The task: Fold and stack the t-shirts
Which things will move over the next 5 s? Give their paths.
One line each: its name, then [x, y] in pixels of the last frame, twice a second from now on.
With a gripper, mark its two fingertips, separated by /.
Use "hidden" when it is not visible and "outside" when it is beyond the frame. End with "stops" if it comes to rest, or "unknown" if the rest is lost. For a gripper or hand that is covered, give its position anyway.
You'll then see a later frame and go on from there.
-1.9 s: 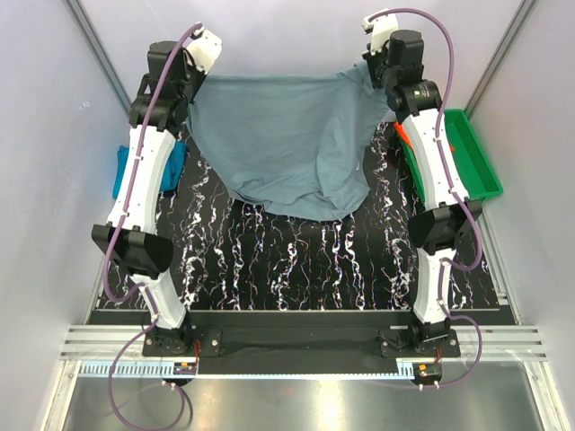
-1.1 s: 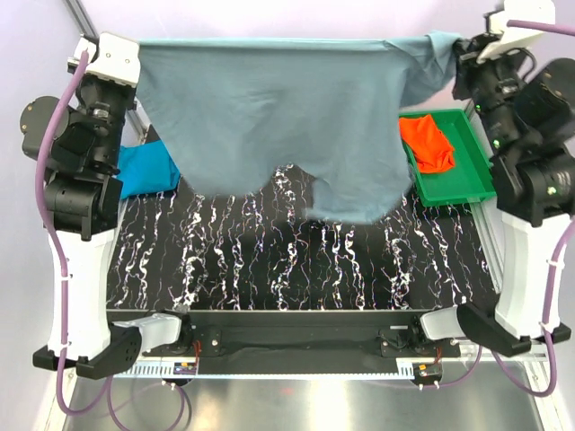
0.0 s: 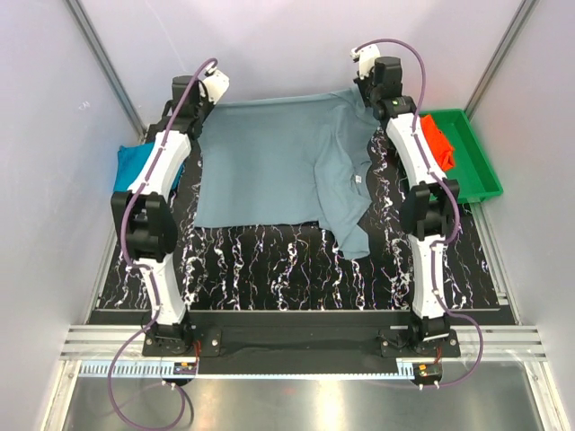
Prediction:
grey-blue t-shirt: [286, 166] [282, 137] [292, 154] [295, 195] [300, 218] [297, 218] [295, 204] [294, 201] [295, 210] [295, 214] [295, 217]
robot's left gripper: [192, 108]/[192, 108] [161, 82]/[161, 82] [123, 118]/[123, 118] [78, 105]/[78, 105] [177, 150]/[177, 150] [190, 148]/[190, 148] [185, 120]/[185, 120] [188, 125]/[188, 125] [190, 146]/[190, 146] [189, 152]/[189, 152] [188, 160]/[188, 160]
robot's right gripper: [369, 89]/[369, 89] [397, 65]/[397, 65] [462, 100]/[462, 100] [534, 108]/[534, 108] [411, 112]/[411, 112] [384, 130]/[384, 130] [374, 110]/[374, 110] [373, 108]/[373, 108] [373, 138]/[373, 138] [371, 143]/[371, 143] [369, 159]/[369, 159]

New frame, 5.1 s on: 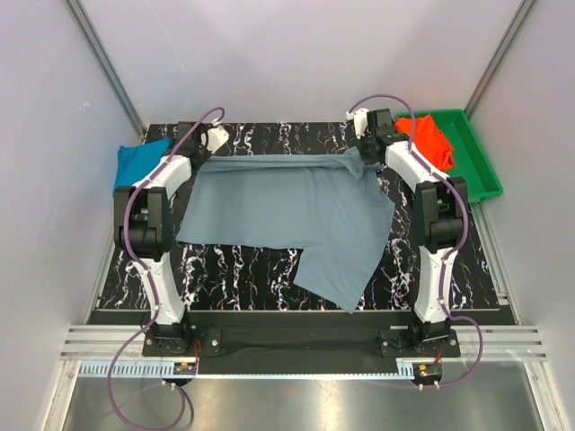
robot's left gripper: [188, 160]/[188, 160] [186, 165]/[186, 165] [189, 179]/[189, 179] [183, 175]/[191, 182] [176, 142]/[194, 153] [202, 145]/[210, 149] [214, 159]/[227, 165] [221, 167]/[234, 171] [216, 164]/[229, 168] [219, 170]/[222, 170] [211, 165]/[212, 165]
robot's right gripper: [369, 159]/[369, 159] [364, 167]/[364, 167] [364, 172]/[364, 172] [365, 177]/[366, 177] [365, 147]/[383, 138] [357, 158]/[373, 151] [354, 161]/[370, 154] [350, 168]/[365, 161] [349, 172]/[363, 165] stops

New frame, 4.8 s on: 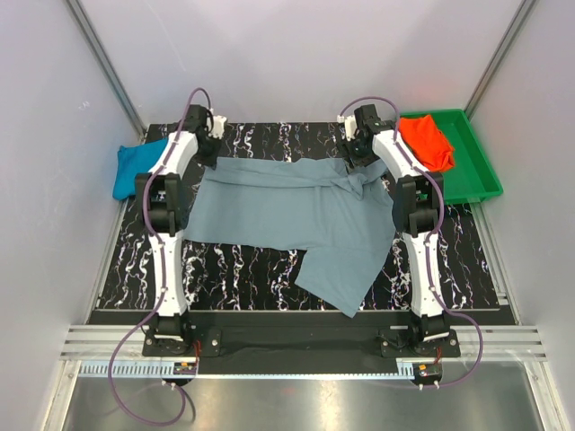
robot's left gripper: [213, 167]/[215, 167] [210, 178]/[212, 178] [206, 165]/[215, 167] [208, 168]/[216, 170] [210, 168]/[214, 169] [213, 176]/[213, 176] [209, 175]/[209, 175] [210, 196]/[210, 196] [206, 190]/[206, 190] stops
robot's right gripper: [348, 173]/[363, 166] [348, 173]/[363, 166] [349, 172]/[364, 165] [349, 173]/[364, 166] [349, 173]/[364, 166] [349, 169]/[364, 162] [349, 169]/[364, 162] [350, 177]/[364, 170] [353, 170]/[368, 162] [345, 162]/[357, 154] [344, 167]/[354, 160]

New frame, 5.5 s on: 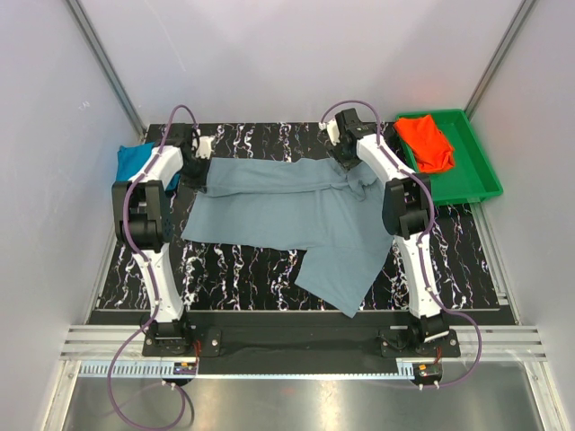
robot's left gripper: [206, 191]/[206, 191] [206, 191]/[206, 191] [206, 188]/[206, 188] [207, 188]/[207, 188] [207, 188]/[207, 188] [207, 188]/[207, 188] [207, 188]/[207, 188] [207, 188]/[207, 188] [206, 179]/[206, 179] [205, 161]/[205, 161] [203, 164]/[203, 164]
robot's right gripper: [347, 170]/[354, 165] [349, 171]/[352, 168] [351, 170]/[351, 170] [346, 173]/[355, 167] [349, 170]/[349, 170] [343, 175]/[355, 166] [345, 176]/[353, 171] [350, 174]/[350, 173] [354, 164]/[354, 164] [368, 148]/[368, 148] [379, 155]/[379, 155]

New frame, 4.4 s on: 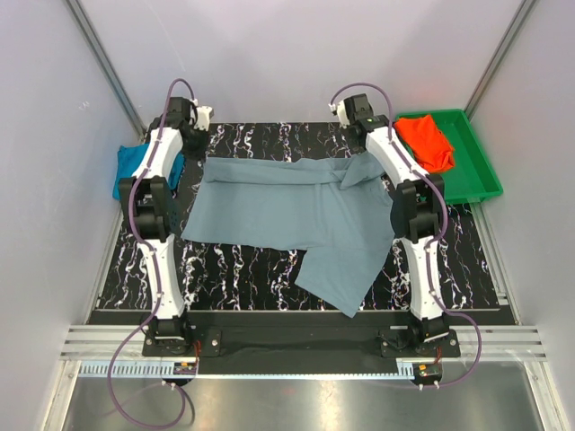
robot's left gripper: [205, 161]/[205, 161] [203, 165]/[203, 165] [202, 167]/[202, 167] [203, 183]/[203, 183] [203, 189]/[203, 189] [198, 176]/[208, 178] [223, 175]/[231, 176] [226, 179]/[235, 180] [223, 186]/[232, 187] [202, 197]/[210, 197] [201, 205]/[208, 204]
robot's right gripper: [364, 147]/[364, 147] [378, 150]/[378, 150] [373, 195]/[373, 195] [374, 206]/[374, 206] [377, 214]/[377, 214] [370, 216]/[384, 208] [371, 173]/[387, 168] [362, 186]/[377, 183] stops

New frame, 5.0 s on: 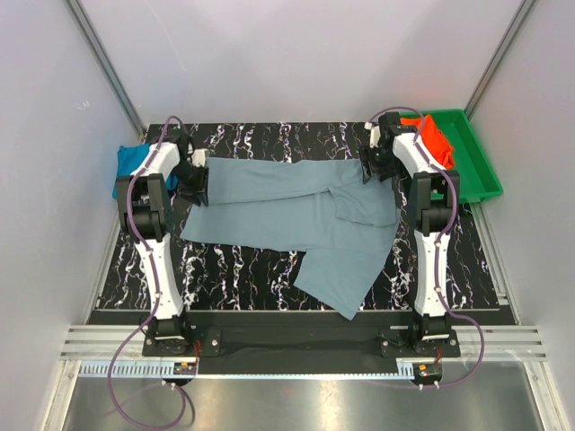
robot's left gripper: [201, 205]/[208, 204] [203, 201]/[207, 201] [204, 199]/[204, 199] [200, 194]/[200, 194] [194, 195]/[194, 195] [193, 204]/[193, 204] [192, 203]/[192, 203] stops
robot's right gripper: [365, 183]/[380, 180] [365, 183]/[380, 180] [365, 183]/[380, 180] [364, 183]/[380, 180] [365, 182]/[380, 180] [366, 178]/[383, 175] [366, 214]/[382, 213] [361, 223]/[377, 223] [356, 234]/[372, 235] [356, 230]/[372, 230] [356, 230]/[372, 229]

